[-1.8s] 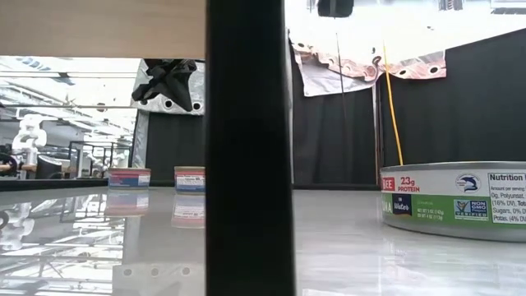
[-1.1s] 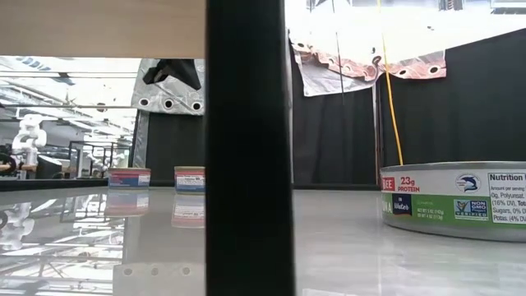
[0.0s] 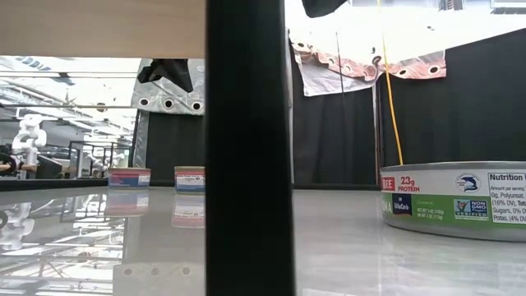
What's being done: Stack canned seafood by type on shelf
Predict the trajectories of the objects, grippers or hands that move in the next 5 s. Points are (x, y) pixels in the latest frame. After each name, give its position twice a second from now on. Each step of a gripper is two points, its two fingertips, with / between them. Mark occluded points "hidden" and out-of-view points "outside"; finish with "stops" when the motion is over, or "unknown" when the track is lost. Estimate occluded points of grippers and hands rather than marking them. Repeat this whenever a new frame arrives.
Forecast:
left gripper: (189, 92)/(192, 90) (189, 92)/(192, 90) (190, 91)/(193, 90) (191, 82)/(195, 81) (189, 75)/(193, 73) (176, 90)/(180, 88) (185, 129)/(189, 128) (187, 153)/(194, 152) (185, 163)/(199, 162) (184, 162)/(201, 160) (179, 163)/(203, 162)
right gripper: outside outside outside outside outside (346, 12)/(349, 13) (340, 47)/(344, 50) (340, 55)/(344, 57) (339, 54)/(342, 56) stops

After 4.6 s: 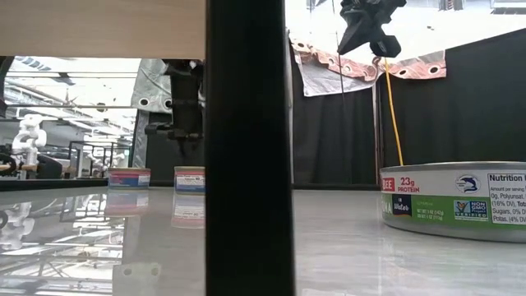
teal-label can: hidden hidden hidden hidden hidden hidden (444, 177) hidden hidden hidden (460, 175)
left gripper: (183, 160)/(200, 158) (178, 164)/(204, 163) (174, 166)/(206, 164) (183, 150)/(211, 146) (190, 132)/(215, 127) (191, 125)/(218, 120) stops
right gripper: (338, 53)/(341, 55) (337, 52)/(340, 54) (337, 52)/(341, 54) (378, 69)/(382, 71) (429, 123)/(422, 116) (442, 156)/(430, 146) (440, 170)/(423, 165) (435, 179)/(417, 175) (445, 172)/(431, 168) (453, 175)/(443, 171) (454, 179)/(455, 174)

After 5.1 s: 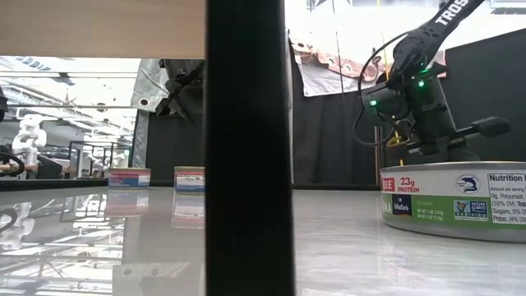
teal-label can: (460, 175) (468, 175) (476, 174) (479, 174) (479, 174) (476, 174) (403, 123) hidden hidden hidden hidden
left gripper: (194, 124)/(219, 119) (194, 124)/(219, 119) (194, 124)/(219, 119) (194, 121)/(219, 116) (190, 121)/(216, 119) (181, 139)/(209, 137) (190, 125)/(210, 121) outside outside outside outside
right gripper: (455, 180)/(458, 174) (442, 159)/(450, 155) (429, 138)/(441, 137) (448, 143)/(461, 141) (473, 166)/(485, 162) (475, 171)/(485, 165) (399, 112)/(413, 117) outside outside outside outside

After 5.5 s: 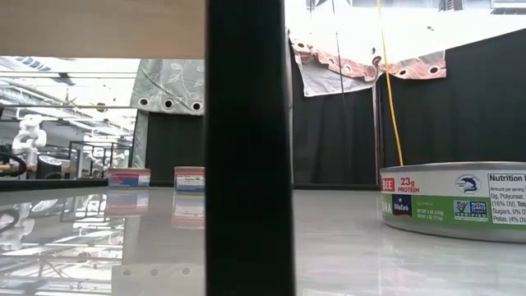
right gripper: outside outside outside outside outside (276, 69)/(289, 67) (265, 158)/(282, 164) (267, 165)/(286, 170) (265, 166)/(284, 171) (263, 167)/(282, 171) (264, 172)/(283, 176)

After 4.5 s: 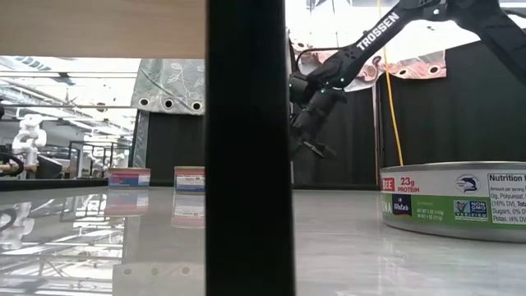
left gripper: outside outside outside outside outside (251, 125)/(269, 123) (273, 153)/(298, 149) (275, 169)/(293, 164) (242, 111)/(261, 109) outside outside
right gripper: (263, 167)/(282, 171) (264, 172)/(283, 176) (273, 175)/(289, 180) (293, 139)/(306, 145) (315, 93)/(326, 100) (337, 54)/(345, 63) (344, 58)/(353, 68) (344, 58)/(353, 68) (344, 58)/(353, 68) (326, 10)/(337, 22) outside

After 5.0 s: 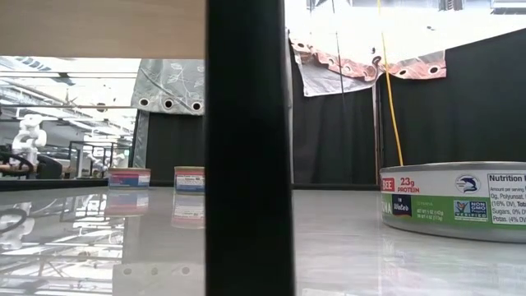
green and white tuna can: (475, 201) (475, 201) (475, 201) (475, 201) (475, 201) (475, 201) (476, 202) (479, 203) (492, 202) (518, 203) (523, 206)

